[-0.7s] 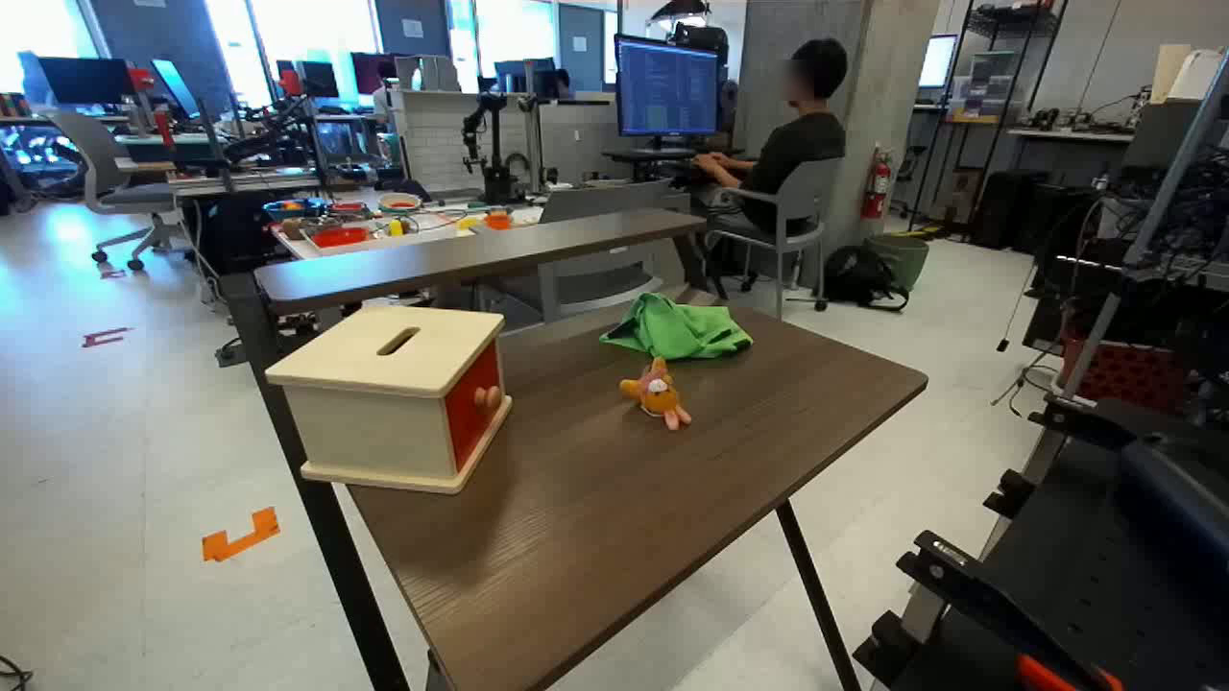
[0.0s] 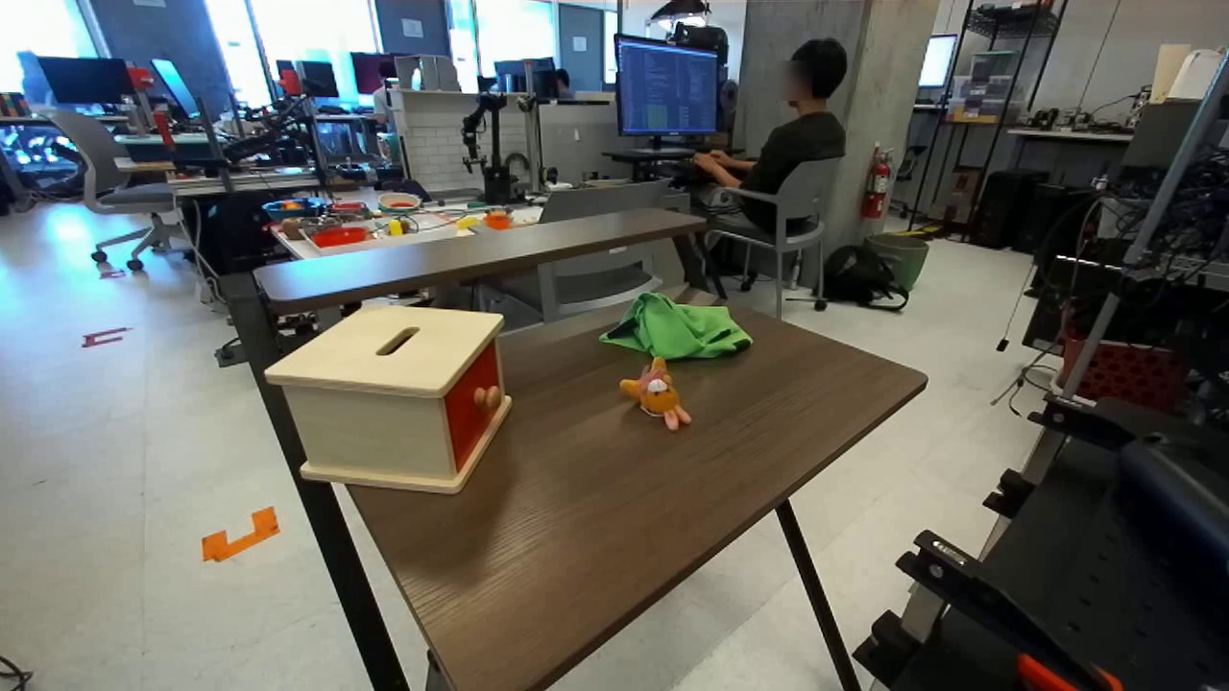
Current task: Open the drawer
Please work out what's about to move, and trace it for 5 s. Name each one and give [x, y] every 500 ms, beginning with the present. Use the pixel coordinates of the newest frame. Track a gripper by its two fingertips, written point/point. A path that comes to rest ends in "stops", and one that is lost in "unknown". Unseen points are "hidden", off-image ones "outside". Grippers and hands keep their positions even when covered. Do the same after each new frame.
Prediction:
wooden drawer with red front: [419, 395] [419, 395] [419, 395] [419, 395] [419, 395] [419, 395] [419, 395] [419, 395] [424, 396] [446, 397] [468, 398]
robot gripper: outside outside [689, 305]/[684, 274] [638, 341]/[644, 305] [578, 382]/[598, 341] [520, 420]/[553, 374] [493, 419]/[517, 376] [486, 415]/[502, 387] [490, 413]/[500, 396] [513, 414]/[522, 397] [536, 414]/[544, 398]

